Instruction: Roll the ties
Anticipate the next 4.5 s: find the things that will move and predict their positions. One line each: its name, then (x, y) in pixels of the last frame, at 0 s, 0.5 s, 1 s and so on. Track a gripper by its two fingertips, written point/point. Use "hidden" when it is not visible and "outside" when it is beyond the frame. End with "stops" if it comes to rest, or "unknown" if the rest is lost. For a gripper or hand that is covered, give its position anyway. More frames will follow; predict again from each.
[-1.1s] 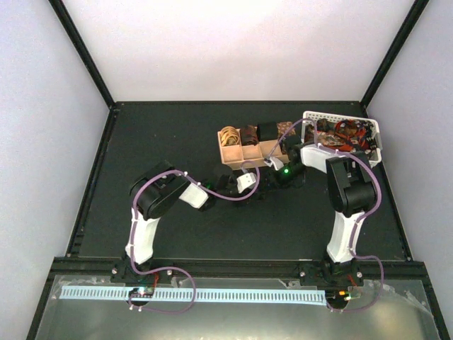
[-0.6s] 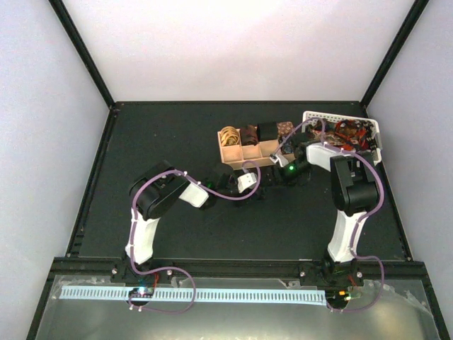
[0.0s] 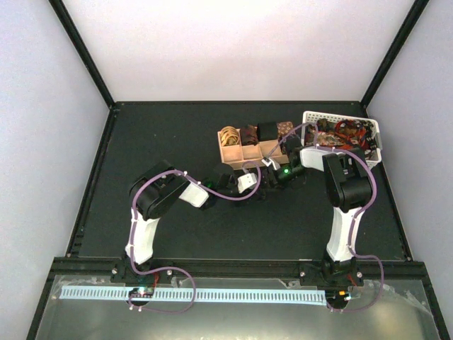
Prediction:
rolled black tie: (259, 192) (259, 192) (258, 193) (262, 182) (269, 163) (272, 151) stops
left gripper: (263, 188)/(262, 198) (263, 188)/(261, 198) (258, 197)/(250, 206) (247, 196)/(234, 205) (238, 187)/(224, 198) (234, 181)/(220, 193) (232, 178)/(218, 190) (230, 176)/(216, 189) (229, 175)/(216, 188) (228, 171)/(214, 184)
right gripper: (258, 186)/(265, 194) (257, 186)/(264, 194) (255, 188)/(263, 196) (257, 180)/(266, 187) (263, 162)/(273, 168) (267, 150)/(277, 153) (267, 148)/(277, 150) (265, 149)/(276, 151) (264, 148)/(275, 150) (262, 139)/(274, 143)

